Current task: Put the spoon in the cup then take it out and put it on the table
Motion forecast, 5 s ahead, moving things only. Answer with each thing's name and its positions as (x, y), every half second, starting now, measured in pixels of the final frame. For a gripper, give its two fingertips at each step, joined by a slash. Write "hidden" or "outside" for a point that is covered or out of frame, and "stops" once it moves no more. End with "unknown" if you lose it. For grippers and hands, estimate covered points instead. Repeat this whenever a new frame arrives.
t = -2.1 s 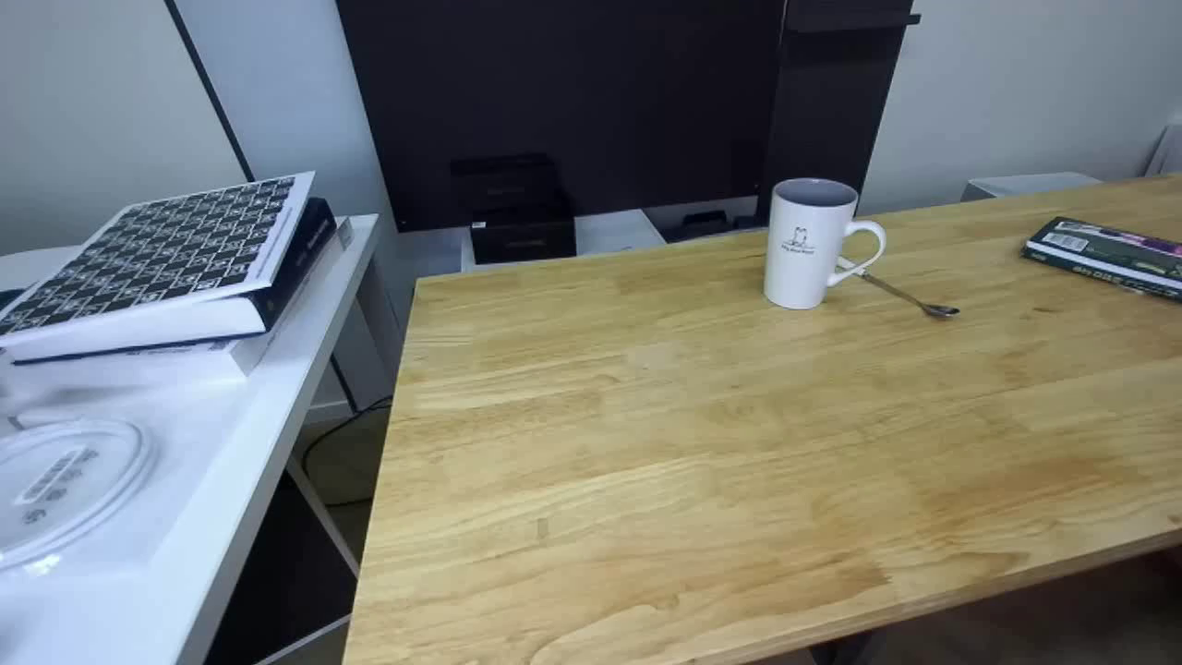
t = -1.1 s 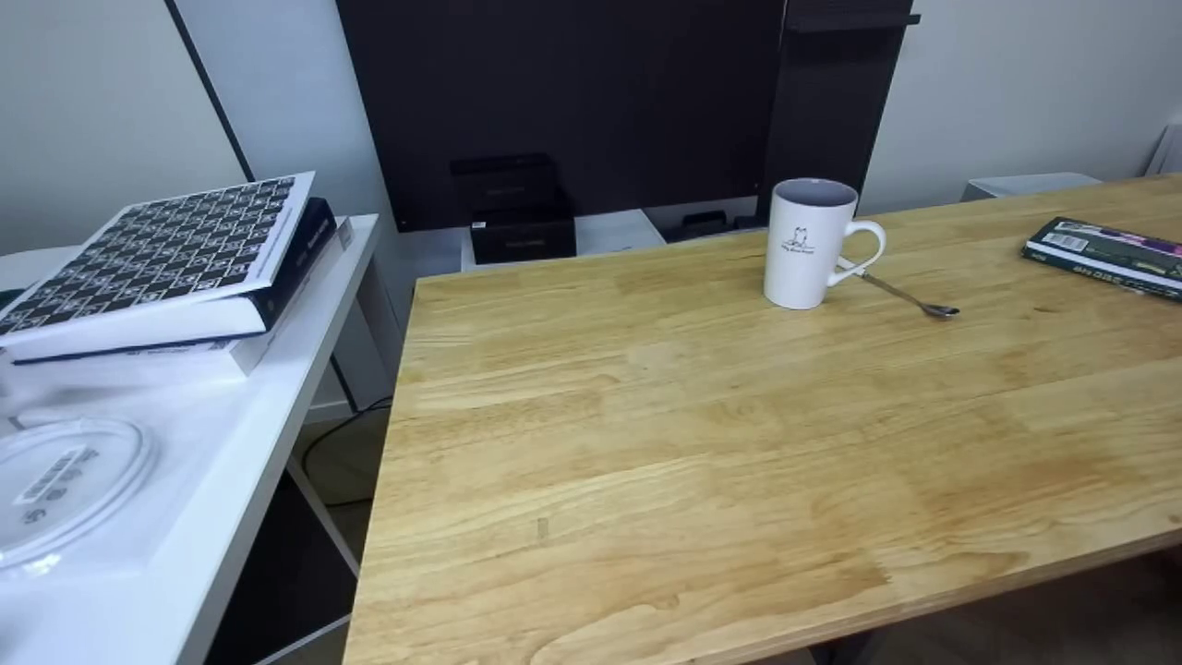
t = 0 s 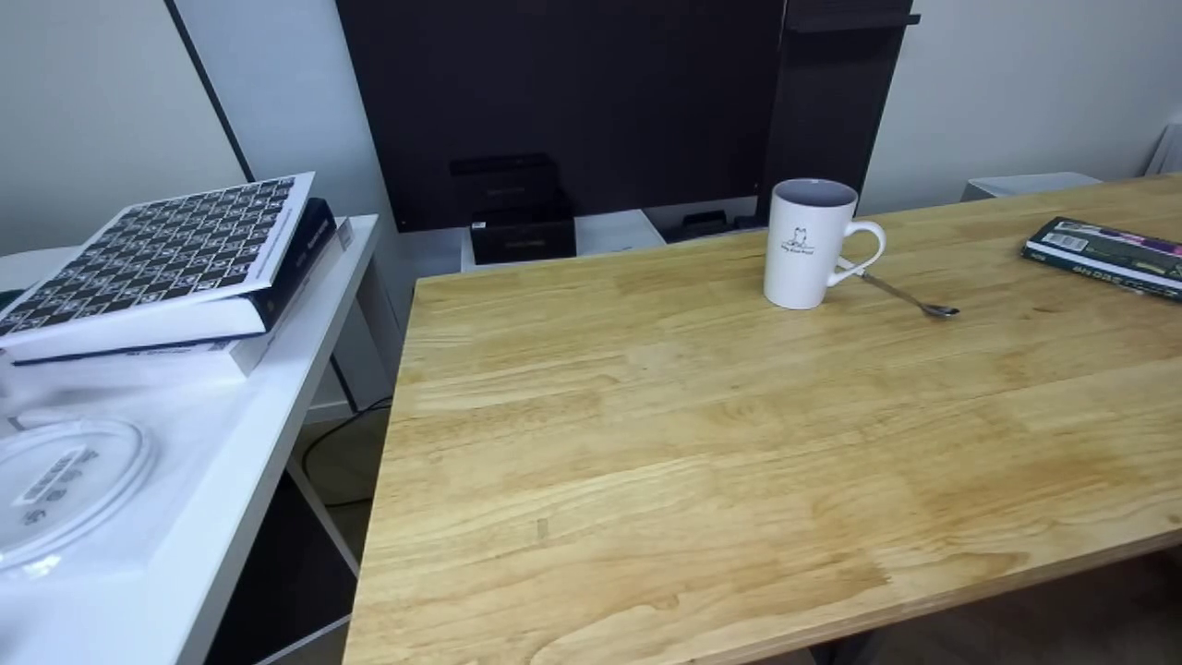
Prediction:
black robot gripper: outside outside outside outside outside (937, 72)/(979, 60) (875, 122)/(917, 109) (842, 154)/(885, 141) (826, 180)/(874, 167) (816, 200)/(866, 187) (815, 211)/(864, 198)

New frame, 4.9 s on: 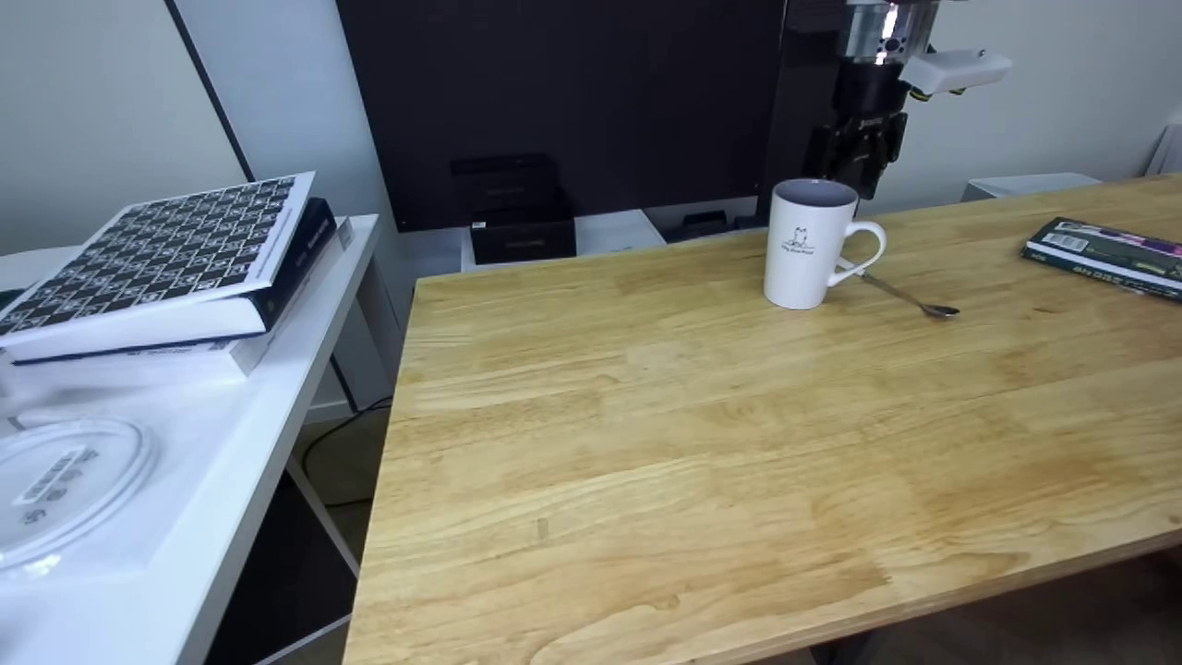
metal spoon with white handle: (894, 284) (894, 284) (894, 284) (894, 284) (894, 284) (894, 284) (900, 274) (906, 227) (886, 149) (845, 77) (784, 53)
black robot gripper: (815, 211)/(864, 198) (815, 211)/(864, 198) (818, 227)/(866, 214) (822, 255)/(868, 242) (830, 259)/(859, 249) (840, 260)/(848, 256) (845, 250)/(852, 247) (853, 203)/(860, 199) (827, 127)/(834, 123) (789, 47)/(796, 44) (735, 6)/(742, 2)

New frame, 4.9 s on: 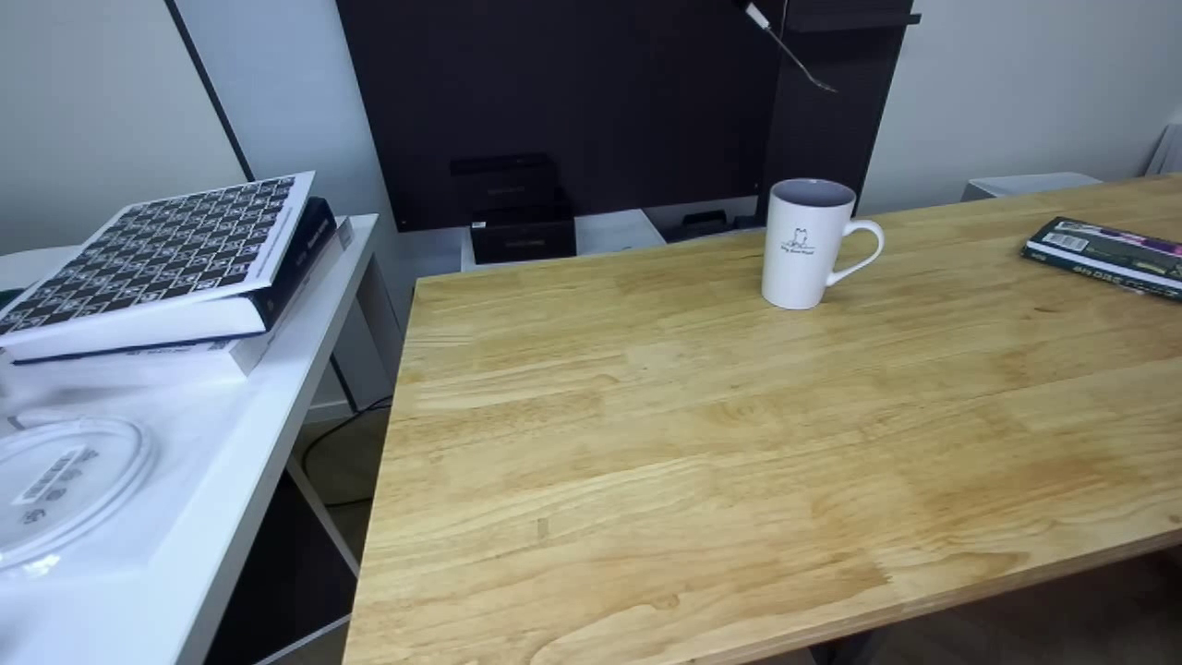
metal spoon with white handle: (789, 52) (760, 63) (770, 91) (767, 110) (769, 130) (785, 153) (796, 179) (797, 206) (798, 222) stops
black robot gripper: (739, 6)/(746, 2) (712, 9)/(719, 6) (722, 35)/(730, 33) (722, 50)/(730, 48) (726, 67)/(734, 65) (742, 92)/(750, 90) (757, 115)/(766, 113) (769, 130)/(786, 128) (789, 138)/(809, 135) (825, 148)/(834, 141) (835, 158)/(835, 148)

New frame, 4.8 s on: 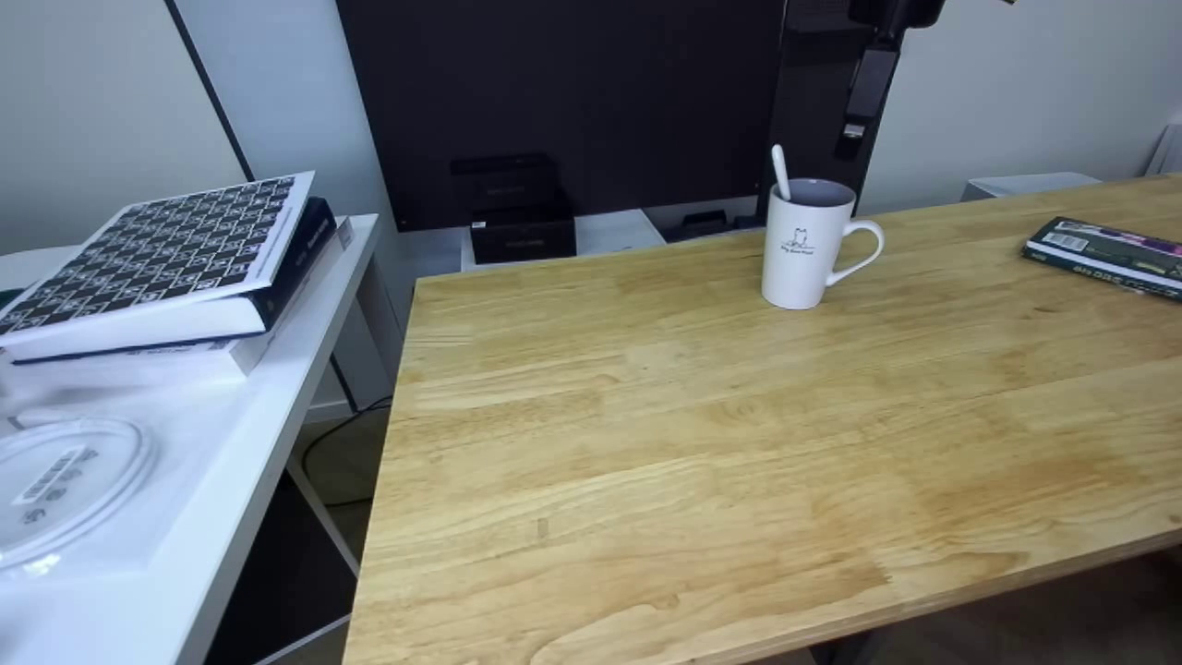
black robot gripper: (844, 159)/(846, 148) (819, 158)/(818, 149) (783, 175)/(781, 161) (769, 175)/(769, 161) (755, 175)/(758, 162) (750, 174)/(754, 162) (760, 171)/(766, 161) (768, 170)/(773, 162) (775, 165)/(777, 161) (783, 169)/(785, 161) (789, 175)/(790, 163)

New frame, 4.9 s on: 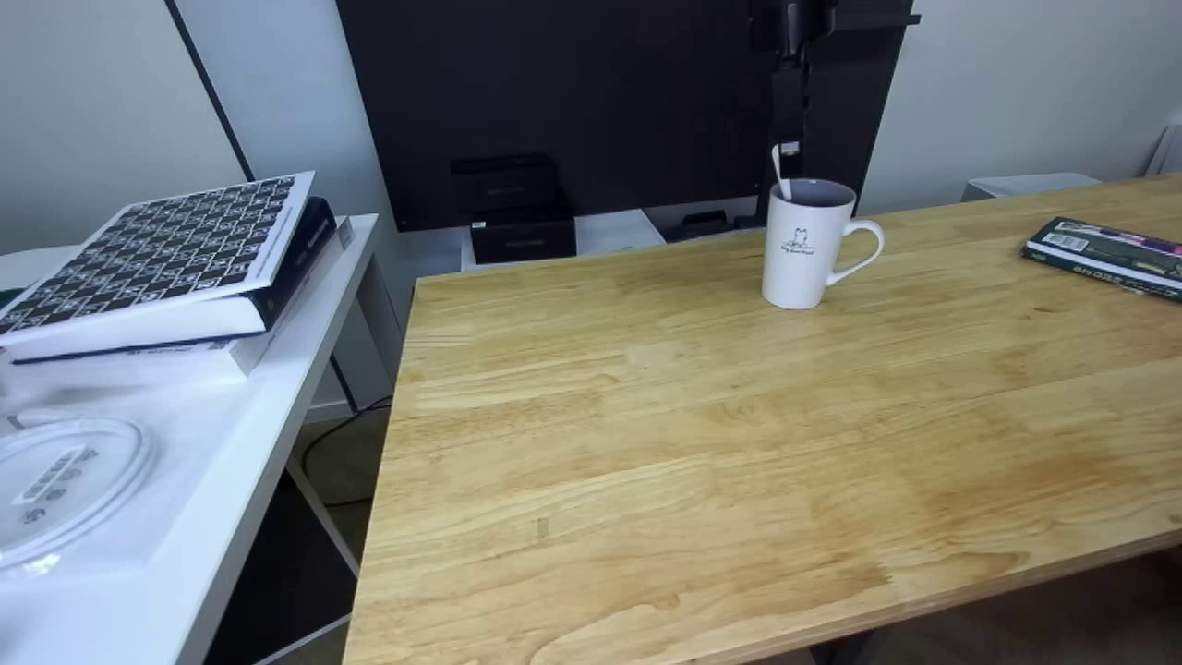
metal spoon with white handle: (798, 222) (796, 222) (795, 222) (795, 223) (794, 224) (793, 223) (792, 222) (823, 165) (858, 101) (893, 36) (953, 15)
black robot gripper: (789, 174)/(790, 163) (790, 182)/(790, 170) (788, 180)/(788, 169) (786, 177)/(786, 168) (783, 174)/(783, 166) (774, 180)/(775, 173) (764, 186)/(767, 180) (799, 132)/(803, 128) (841, 68)/(845, 66) (884, 4)/(887, 4) (949, 0)/(953, 0)

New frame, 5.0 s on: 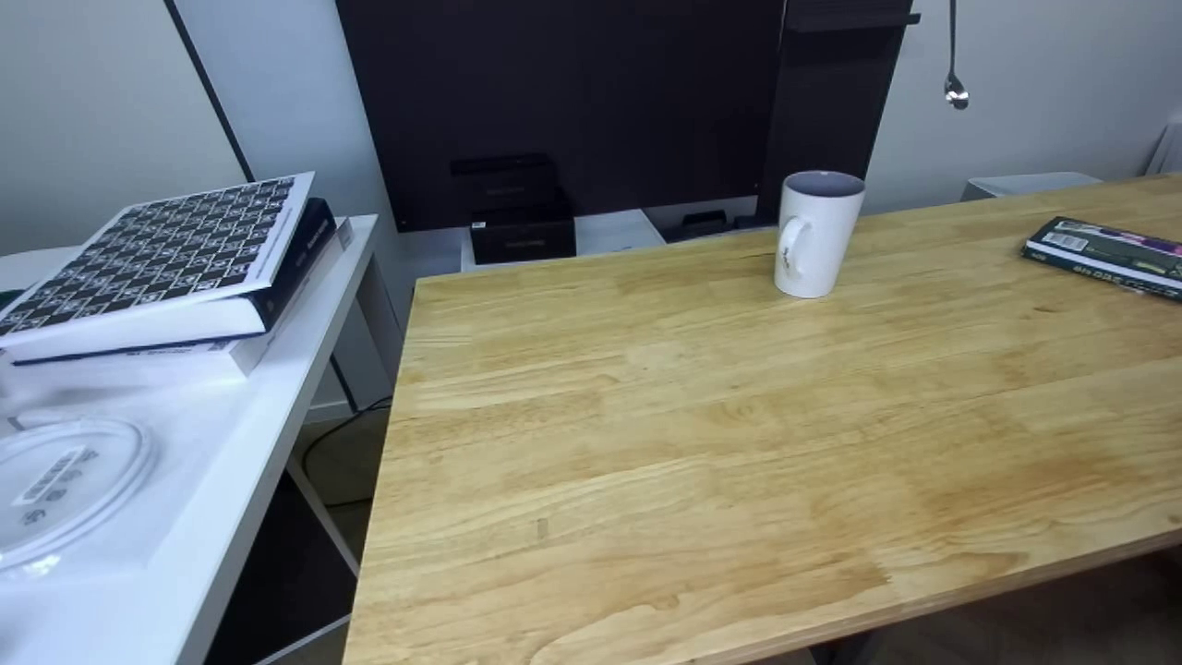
metal spoon with white handle: (953, 15) (950, 178) (934, 278) (919, 304) (899, 310) (866, 309) (844, 316) (823, 323) (804, 355) stops
black robot gripper: (949, 0)/(953, 0) (927, 138)/(930, 133) (898, 222)/(902, 215) (875, 246)/(879, 238) (847, 264)/(851, 257) (808, 285)/(812, 277) (778, 301)/(782, 293) (749, 316)/(752, 307) (740, 329)/(730, 311) (761, 254)/(752, 233) (813, 84)/(789, 82)

